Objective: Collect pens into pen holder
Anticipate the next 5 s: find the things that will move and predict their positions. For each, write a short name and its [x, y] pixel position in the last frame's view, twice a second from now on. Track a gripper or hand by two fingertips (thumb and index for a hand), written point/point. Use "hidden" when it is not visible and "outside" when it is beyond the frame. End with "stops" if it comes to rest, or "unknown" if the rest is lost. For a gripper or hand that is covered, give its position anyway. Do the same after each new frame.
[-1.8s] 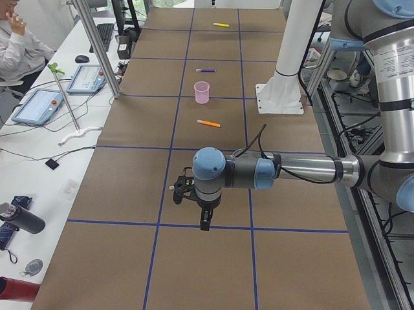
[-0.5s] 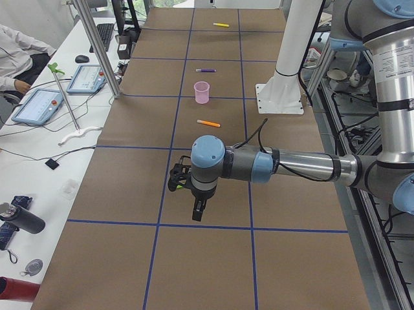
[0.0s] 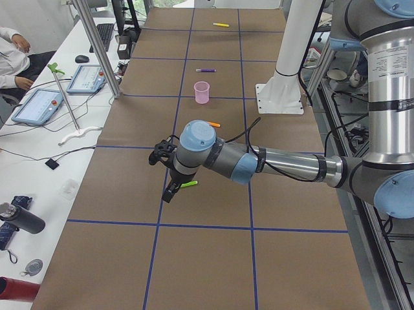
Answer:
yellow pen: [221, 25] [221, 25] [221, 25] [221, 25] [221, 25] [221, 25] [221, 25] [220, 25] [207, 21] [196, 26] [194, 39]
hand on the right: [22, 48]/[27, 52] [25, 52]/[30, 55] [29, 55]/[33, 58] [32, 58]/[36, 61] [32, 58]/[36, 61] [32, 58]/[36, 61] [32, 58]/[36, 61] [32, 58]/[36, 61] [32, 58]/[36, 61] [32, 58]/[36, 61] [27, 52]/[31, 55]
robot's left gripper: [169, 200]/[182, 181] [160, 192]/[175, 175] [160, 191]/[175, 173] [161, 190]/[176, 173] [161, 191]/[176, 173] [161, 191]/[176, 173] [161, 190]/[176, 173] [161, 191]/[176, 173] [160, 188]/[176, 171] [159, 183]/[176, 167] [161, 174]/[178, 161]
robot's right gripper: [208, 1]/outside [210, 6]/[211, 0] [212, 14]/[215, 9] [213, 21]/[215, 16] [214, 25]/[216, 21] [216, 26]/[217, 23] [216, 26]/[217, 24] [215, 25]/[215, 24] [203, 22]/[203, 21] [190, 25]/[189, 24] [182, 38]/[182, 37]

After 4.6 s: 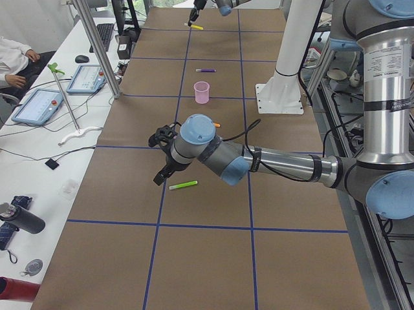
yellow pen: [194, 26] [194, 41] [194, 56] [195, 70] [201, 79] [203, 86] [203, 89] stops
hand on the right: [32, 58]/[36, 61] [26, 51]/[30, 54] [20, 45]/[24, 47] [16, 40]/[19, 42] outside outside outside outside outside outside outside
robot's left gripper: [159, 181]/[176, 166] [161, 173]/[179, 160] [163, 172]/[180, 159] [164, 171]/[181, 158] [164, 172]/[181, 159] [163, 172]/[181, 159] [163, 172]/[180, 159] [164, 172]/[180, 159] [163, 170]/[180, 158] stops
robot's right gripper: [188, 27]/[188, 26] [182, 41]/[181, 41] [186, 58]/[185, 58] [190, 67]/[189, 66] [195, 77]/[194, 76] [195, 80]/[193, 76] [188, 74]/[186, 68] [175, 67]/[176, 60] [185, 65]/[186, 58] [197, 68]/[196, 59] [201, 71]/[200, 63]

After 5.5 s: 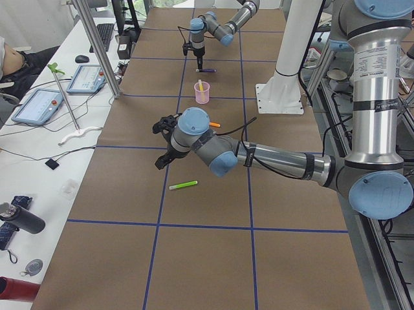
purple pen: [206, 70] [206, 70] [206, 70] [206, 70] [198, 66] [191, 64] [193, 70] [195, 76] [198, 85] [201, 92] [201, 92]
robot's left gripper: [162, 166]/[179, 154] [161, 166]/[179, 154] [162, 167]/[179, 155] [162, 167]/[180, 155] [162, 167]/[180, 155] [163, 168]/[180, 156] [163, 172]/[180, 159] [164, 175]/[180, 162] [164, 175]/[180, 162] [165, 167]/[179, 152] [170, 150]/[180, 134]
robot's right gripper: [201, 72]/[201, 66] [201, 72]/[201, 67] [202, 73]/[202, 69] [202, 72]/[202, 71] [197, 68]/[197, 66] [186, 63]/[187, 62] [185, 67]/[186, 66] [191, 74]/[192, 73] [191, 77]/[196, 73] [182, 66]/[187, 60] [174, 44]/[178, 38]

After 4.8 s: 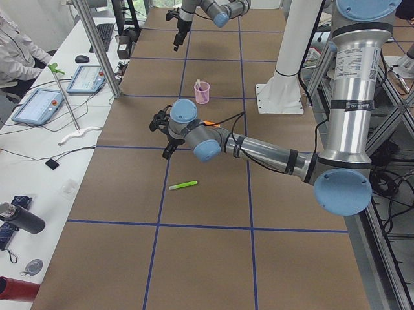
orange pen: [209, 123] [209, 123] [209, 123] [209, 123] [209, 121] [208, 110] [207, 100] [205, 86] [204, 72] [202, 73] [200, 78]
robot's left gripper: [168, 155]/[179, 140] [175, 139]/[183, 125] [193, 130]/[200, 118] [201, 127]/[206, 116] [201, 125]/[204, 121] [202, 123]/[203, 121] [199, 100]/[201, 98] [197, 76]/[199, 74] [199, 67]/[201, 65] [196, 69]/[198, 67] [195, 70]/[198, 68]
robot's right gripper: [175, 51]/[180, 45] [174, 28]/[175, 22] [179, 14]/[179, 8] [185, 7]/[183, 1] stops

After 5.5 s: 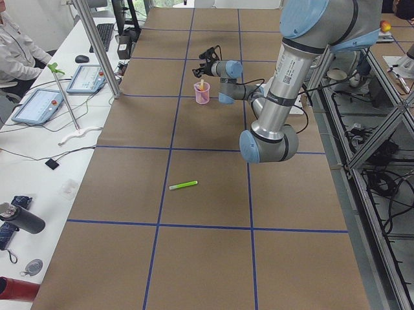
robot's left gripper: [194, 71]/[200, 66] [190, 80]/[200, 72] [186, 100]/[194, 90] [184, 127]/[190, 115] [189, 155]/[192, 141] [189, 174]/[188, 161] [179, 183]/[179, 171] [176, 188]/[177, 177] [176, 192]/[178, 181] stops
robot's right gripper: [185, 5]/[183, 0] [185, 6]/[183, 0] [188, 6]/[187, 1] [198, 7]/[197, 1] [202, 8]/[201, 2] stops

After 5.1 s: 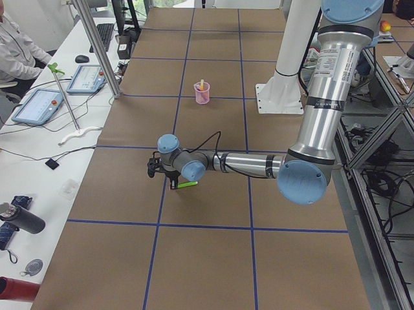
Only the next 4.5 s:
green pen: [183, 185] [183, 185] [183, 185] [183, 185] [181, 180] [179, 170] [173, 130] [171, 99] [182, 89] [194, 79]
robot's left gripper: [176, 189]/[176, 183] [176, 189]/[176, 184] [176, 189]/[176, 185] [176, 190]/[176, 185] [175, 188]/[175, 185] [170, 175]/[171, 172] [159, 128]/[160, 126] [166, 92]/[168, 90] [181, 67]/[183, 65] [190, 66]/[192, 65]

